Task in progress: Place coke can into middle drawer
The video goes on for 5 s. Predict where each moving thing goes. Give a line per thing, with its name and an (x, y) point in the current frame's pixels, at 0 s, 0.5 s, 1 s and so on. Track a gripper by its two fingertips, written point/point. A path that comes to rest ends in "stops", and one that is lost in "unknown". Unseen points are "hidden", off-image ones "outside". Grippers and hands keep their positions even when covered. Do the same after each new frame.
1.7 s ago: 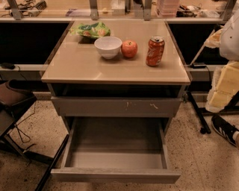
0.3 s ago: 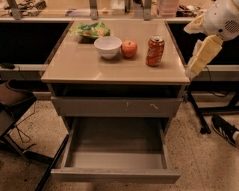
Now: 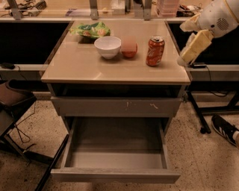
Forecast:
red coke can: (155, 51) (155, 51) (155, 51) (155, 51) (155, 51) (155, 51) (155, 51) (155, 51) (154, 51) (158, 53) (172, 56)
robot gripper: (181, 62)/(181, 27) (178, 49)/(183, 15) (172, 44)/(180, 14) (164, 45)/(173, 18) (155, 46)/(167, 22) (152, 51)/(163, 29) (149, 56)/(160, 34) (147, 56)/(157, 37) (146, 53)/(151, 43) (150, 53)/(156, 43) (165, 56)/(170, 44)

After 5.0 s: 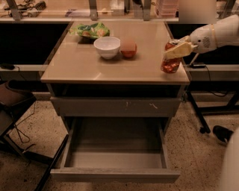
red coke can: (172, 56) (192, 52) (198, 60) (190, 64) (176, 77) (159, 95) (143, 113) (143, 117) (144, 130) (145, 139) (144, 141)
robot gripper: (165, 56)/(170, 44) (184, 52)/(191, 38) (188, 62)/(196, 47) (180, 67)/(188, 51) (166, 81)/(174, 66) (149, 101)/(156, 86) (133, 121)/(139, 105) (133, 124)/(139, 110) (135, 136)/(141, 124) (137, 145)/(143, 134) (137, 147)/(142, 137)

